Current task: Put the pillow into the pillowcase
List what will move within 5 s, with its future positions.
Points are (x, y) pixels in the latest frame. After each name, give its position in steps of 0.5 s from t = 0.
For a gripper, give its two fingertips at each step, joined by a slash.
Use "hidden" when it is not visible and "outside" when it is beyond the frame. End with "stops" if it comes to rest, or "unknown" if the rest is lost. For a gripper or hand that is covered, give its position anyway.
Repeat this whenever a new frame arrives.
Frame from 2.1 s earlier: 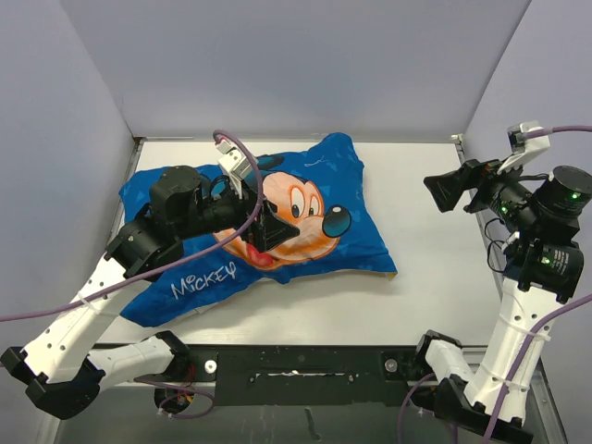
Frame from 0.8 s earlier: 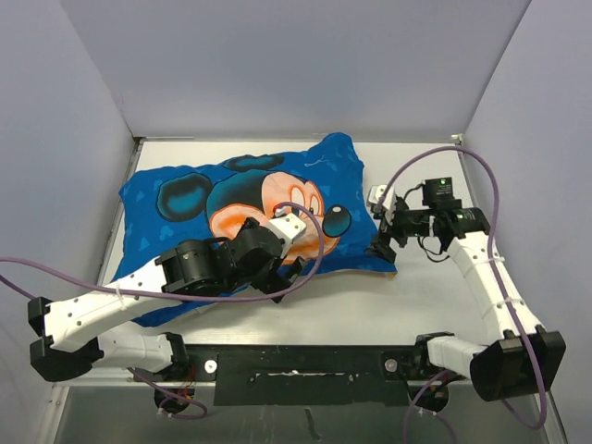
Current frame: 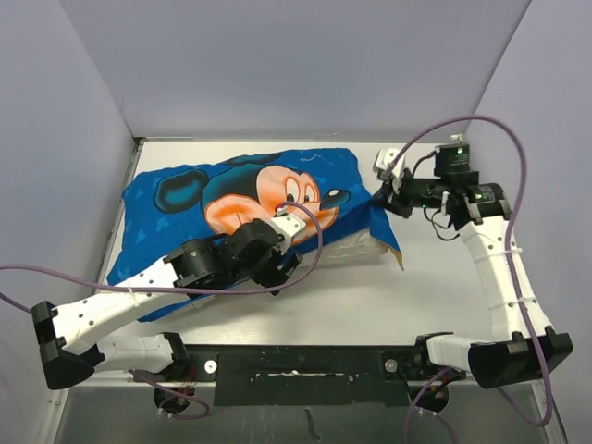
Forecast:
blue and yellow Mickey pillowcase: (250, 216) (253, 207) (262, 194) (317, 179) (406, 169) (416, 160) (391, 197) (366, 223) (350, 237) (347, 240) (373, 250)
robot's left gripper: (264, 254)/(288, 276) (282, 231)/(307, 264) (240, 209)/(269, 232) (281, 179)/(283, 181) (339, 128)/(340, 131) (344, 139)/(343, 143) (329, 97)/(329, 99) (300, 114)/(323, 108) (214, 171)/(240, 172) (218, 244)/(241, 246) (222, 242)/(239, 244)
robot's right gripper: (371, 201)/(371, 200) (379, 165)/(380, 163) (399, 137)/(400, 135) (474, 121)/(475, 120) (541, 106)/(544, 105) (577, 75)/(581, 74) outside (462, 124)/(475, 116) (378, 216)/(392, 182) (389, 288)/(397, 259) (465, 268)/(466, 267)

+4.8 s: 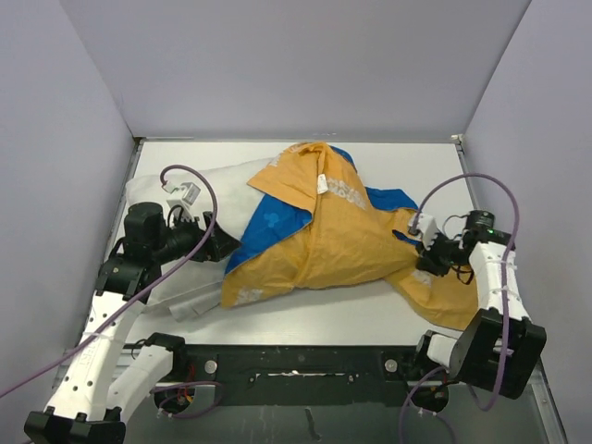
white pillow: (250, 228) (250, 228) (250, 228) (247, 226) (228, 233) (185, 239) (183, 241) (199, 255) (202, 255) (207, 262) (214, 268)
blue and yellow Mickey pillowcase: (348, 240) (423, 272) (426, 275) (426, 275) (424, 270) (409, 259) (411, 262) (412, 262) (413, 262) (413, 261) (416, 258)
robot's left gripper: (223, 241)/(240, 243) (227, 237)/(245, 240) (273, 230)/(297, 255) (314, 238)/(315, 268) (281, 244)/(282, 246) (226, 262)/(227, 264) (229, 267)/(230, 270) (257, 259)/(258, 262) (254, 248)/(255, 250) (261, 278)/(262, 280) (277, 294)/(277, 297)
robot's right gripper: (418, 266)/(419, 265) (477, 294)/(496, 270) (387, 260)/(395, 231) (385, 253)/(386, 251) (370, 238)/(370, 237) (320, 166)/(328, 162) (359, 185)/(376, 169) (366, 234)/(377, 224) (361, 233)/(369, 223) (361, 218)/(362, 217) (355, 197)/(355, 197)

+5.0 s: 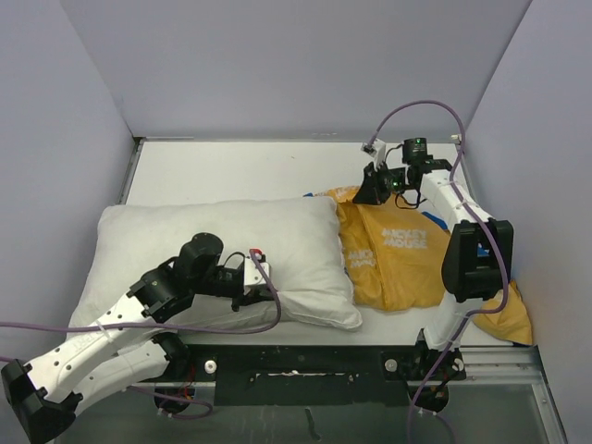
white pillow: (215, 268) (215, 268) (215, 268) (213, 268) (225, 275) (225, 270) (242, 258) (261, 238) (264, 236) (262, 233) (257, 226)
blue and yellow Mickey pillowcase: (416, 258) (416, 259) (416, 259) (416, 259) (417, 257) (419, 252) (419, 244) (424, 220) (419, 218) stops
robot's left gripper: (278, 295)/(278, 297) (283, 239)/(291, 280) (290, 189)/(308, 217) (293, 210)/(294, 212) (312, 226)/(312, 228) (308, 216)/(309, 217) (328, 204)/(329, 206) (325, 142)/(340, 157) (294, 160)/(321, 185) (354, 246)/(347, 282) (354, 238)/(354, 240)
robot's right gripper: (354, 200)/(355, 199) (355, 207)/(355, 206) (354, 206)/(354, 206) (354, 206)/(354, 206) (347, 193)/(347, 192) (342, 181)/(343, 181) (336, 184)/(337, 184) (359, 185)/(365, 181) (396, 216)/(414, 204) (383, 236)/(386, 235) (360, 230)/(361, 226)

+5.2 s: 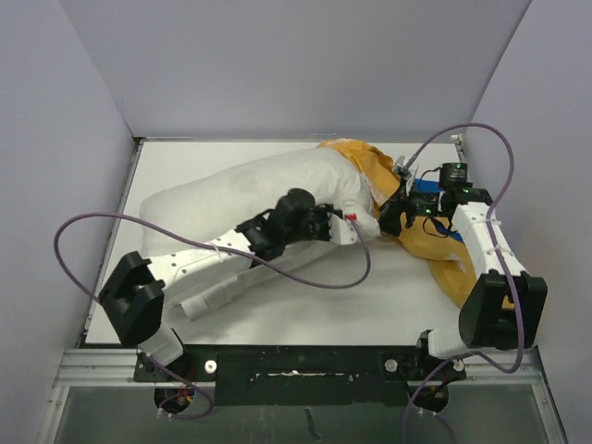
white pillow: (253, 222) (206, 204) (202, 202) (187, 201) (179, 199) (175, 200) stops
blue and yellow Mickey pillowcase: (418, 216) (409, 216) (411, 217) (405, 224) (380, 239) (369, 247) (372, 246) (375, 236) (379, 230) stops
robot's left gripper: (337, 214)/(337, 216) (289, 172)/(291, 174) (282, 169)/(283, 171) (249, 170)/(251, 172) (232, 164)/(234, 166) (231, 166)/(233, 167) (229, 169)/(231, 171) (224, 169)/(226, 171) (219, 167)/(221, 169) stops
robot's right gripper: (370, 225)/(378, 210) (353, 258)/(352, 224) (341, 241)/(345, 221) (330, 222)/(330, 220) (327, 306)/(309, 286) (328, 277)/(325, 252) (319, 260)/(320, 258) (337, 164)/(338, 163) (337, 210)/(343, 185) (326, 264)/(323, 247) (328, 255)/(328, 253)

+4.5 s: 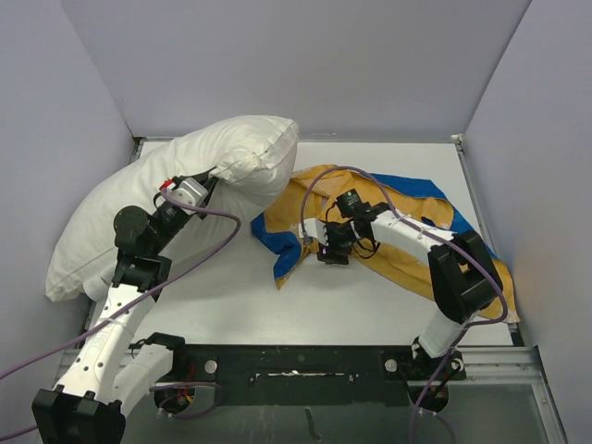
white pillow: (172, 202) (172, 203) (172, 203) (172, 203) (172, 202) (173, 207) (181, 222) (190, 229) (206, 231) (227, 238) (232, 244)
blue and yellow Mickey pillowcase: (379, 230) (379, 231) (367, 249) (356, 265) (356, 265) (363, 257) (375, 245) stops
robot's left gripper: (218, 168)/(220, 170) (219, 170)/(221, 172) (219, 170)/(221, 172) (219, 170)/(221, 172) (213, 174)/(215, 176) (212, 183)/(214, 185) (246, 218)/(247, 221) (271, 244)/(271, 246) (293, 219)/(293, 222) (314, 248)/(313, 253) (255, 157)/(274, 189)
robot's right gripper: (326, 262)/(323, 245) (328, 255)/(328, 254) (336, 279)/(335, 277) (353, 283)/(341, 255) (308, 231)/(317, 211) (320, 188)/(321, 187) (332, 172)/(332, 171) (331, 172)/(331, 171) (325, 163)/(326, 162) (331, 169)/(332, 169) (337, 194)/(338, 194)

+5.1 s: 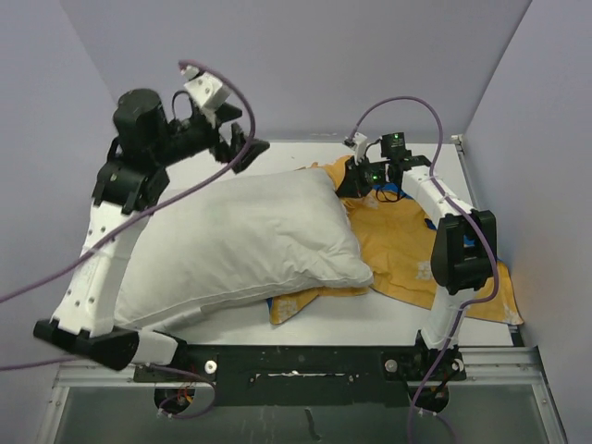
white pillow: (233, 244) (233, 247) (235, 245) (249, 234) (253, 239) (257, 242) (261, 243) (260, 242) (253, 231) (255, 227) (256, 223)
blue and yellow Mickey pillowcase: (377, 246) (377, 246) (379, 242) (381, 239) (387, 235) (392, 231) (398, 226) (400, 219) (388, 209) (393, 212) (397, 215)
robot's left gripper: (245, 114)/(271, 144) (279, 188)/(286, 194) (281, 174)/(282, 175) (287, 170)/(288, 171) (294, 187)/(295, 188) (304, 188)/(304, 190) (313, 192)/(313, 194) (310, 184)/(310, 186) (295, 154)/(296, 155) (273, 153)/(290, 158) (305, 197)/(320, 231)
robot's right gripper: (336, 194)/(337, 193) (334, 184)/(335, 183) (337, 158)/(338, 158) (335, 151)/(336, 151) (354, 134)/(355, 134) (339, 131)/(340, 130) (332, 129)/(333, 128) (349, 128)/(350, 127) (316, 168)/(316, 167) (358, 167)/(372, 149) (376, 224)/(388, 213)

